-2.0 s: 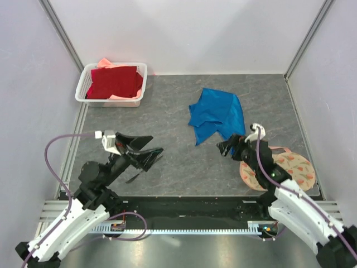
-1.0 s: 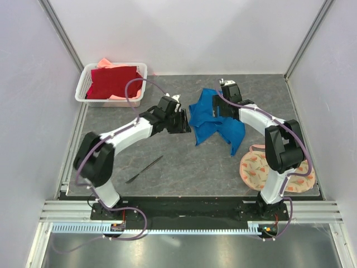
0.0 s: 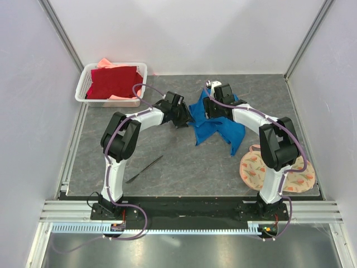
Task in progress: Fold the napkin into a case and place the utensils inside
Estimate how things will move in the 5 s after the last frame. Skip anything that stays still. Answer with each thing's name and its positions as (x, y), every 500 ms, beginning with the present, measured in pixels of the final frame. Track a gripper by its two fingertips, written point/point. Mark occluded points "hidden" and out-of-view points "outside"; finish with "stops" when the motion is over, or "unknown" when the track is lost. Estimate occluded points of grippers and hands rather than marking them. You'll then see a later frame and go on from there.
blue napkin: (218, 118) (218, 118) (218, 118) (218, 118) (217, 118) (216, 115) (210, 110) (199, 118) (197, 134) (196, 126) (195, 124)
robot's left gripper: (188, 125)/(194, 122) (189, 122)/(189, 122) (189, 122)/(189, 122) (190, 122)/(190, 122) (190, 122)/(190, 122) (184, 108)/(184, 108) (162, 74)/(162, 74) (124, 83)/(124, 83) (167, 79)/(167, 79) (162, 80)/(162, 80) (154, 74)/(161, 72)
robot's right gripper: (206, 115)/(214, 113) (200, 115)/(209, 112) (198, 116)/(204, 114) (197, 121)/(201, 119) (201, 119)/(201, 119) (217, 92)/(217, 92) (271, 68)/(271, 68) (301, 85)/(301, 85) (246, 90)/(246, 90) (233, 84)/(233, 84) (235, 77)/(241, 77)

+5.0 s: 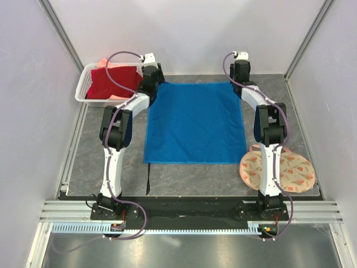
black knife: (149, 172) (150, 172) (150, 172) (148, 172) (139, 169) (139, 164) (142, 160) (137, 159) (132, 159) stops
robot's left gripper: (154, 74)/(161, 72) (159, 71)/(167, 69) (162, 154)/(162, 154) (154, 167)/(154, 167) (145, 168)/(145, 168) (134, 162)/(134, 162) (142, 160)/(142, 160) (139, 158)/(139, 158) (137, 154)/(137, 154) (162, 145)/(162, 145) (169, 148)/(169, 148)
robot's right gripper: (235, 77)/(241, 77) (229, 85)/(245, 87) (192, 126)/(204, 127) (191, 121)/(203, 121) (193, 124)/(204, 124) (193, 125)/(204, 125) (193, 126)/(204, 126) (193, 127)/(205, 127) (196, 127)/(209, 127) (213, 107)/(225, 109) (212, 103)/(225, 104)

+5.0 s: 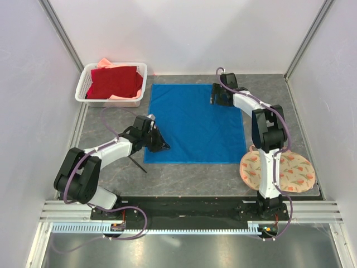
robot's left gripper: (169, 147)/(169, 147) (172, 141)/(172, 141) (171, 114)/(171, 114) (170, 113)/(170, 113) (169, 107)/(169, 107) (181, 112)/(182, 111) (173, 145)/(178, 144) (170, 150)/(175, 149) (172, 152)/(176, 150) (173, 150)/(176, 149) (172, 148)/(175, 148)
robot's right gripper: (212, 103)/(225, 104) (211, 99)/(223, 101) (213, 99)/(225, 101) (212, 104)/(221, 106) (210, 97)/(218, 99) (235, 105)/(249, 110) (247, 141)/(253, 143) (247, 145)/(253, 147) (246, 136)/(254, 139) (236, 140)/(240, 141) (235, 134)/(239, 135)

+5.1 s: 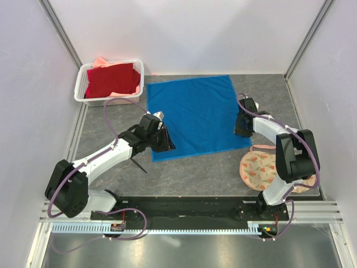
blue napkin: (196, 118) (196, 118) (196, 118) (196, 118) (196, 118) (196, 118) (195, 118) (195, 118) (195, 120) (198, 128) (202, 135)
robot's left gripper: (172, 148)/(175, 148) (172, 148)/(175, 147) (171, 148)/(175, 147) (168, 153)/(173, 152) (165, 154)/(171, 152) (155, 163)/(163, 159) (150, 160)/(158, 157) (149, 160)/(156, 156) (149, 160)/(152, 158) (156, 135)/(156, 135) (150, 106)/(150, 106)
robot's right gripper: (237, 134)/(242, 135) (247, 139)/(251, 140) (248, 141)/(252, 143) (247, 141)/(255, 144) (249, 142)/(251, 143) (247, 143)/(247, 143) (244, 144)/(244, 144) (243, 144)/(243, 144) (243, 143)/(243, 143) (245, 132)/(245, 132) (283, 102)/(283, 102)

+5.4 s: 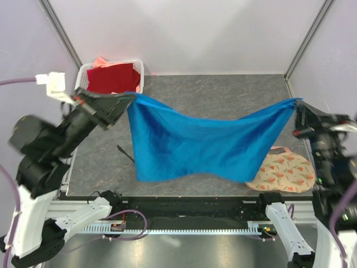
blue napkin: (204, 141) (199, 150) (193, 137) (195, 131) (196, 128) (196, 134) (196, 138) (196, 138) (195, 131) stops
robot's left gripper: (137, 91)/(137, 91) (155, 91)/(155, 91) (164, 91)/(164, 91) (163, 80)/(163, 80) (158, 99)/(158, 99) (153, 119)/(153, 119) (153, 137)/(153, 137) (158, 147)/(158, 147) (155, 133)/(155, 133) (152, 132)/(152, 132) (151, 141)/(151, 141)
robot's right gripper: (298, 97)/(298, 97) (249, 99)/(249, 99) (235, 94)/(235, 94) (234, 80)/(234, 80) (239, 95)/(239, 95) (242, 117)/(242, 117) (242, 137)/(242, 137) (238, 142)/(238, 142) (236, 133)/(236, 133) (240, 133)/(240, 133) (241, 137)/(241, 137)

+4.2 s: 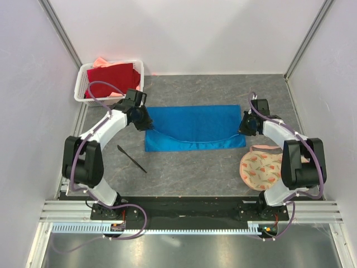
robot's left gripper: (153, 128)/(153, 128) (152, 138)/(152, 138) (151, 144)/(151, 144) (151, 147)/(151, 147) (151, 137)/(151, 137) (151, 147)/(151, 147) (151, 150)/(151, 150) (148, 150)/(154, 147) (152, 142)/(155, 141) (152, 149)/(154, 148) (153, 149)/(155, 148)
robot's right gripper: (238, 132)/(238, 132) (241, 134)/(241, 134) (242, 140)/(242, 140) (242, 141)/(242, 141) (243, 134)/(243, 134) (242, 139)/(242, 139) (242, 142)/(242, 142) (241, 141)/(247, 143) (239, 140)/(247, 142) (243, 145)/(246, 146) (239, 142)/(243, 144)

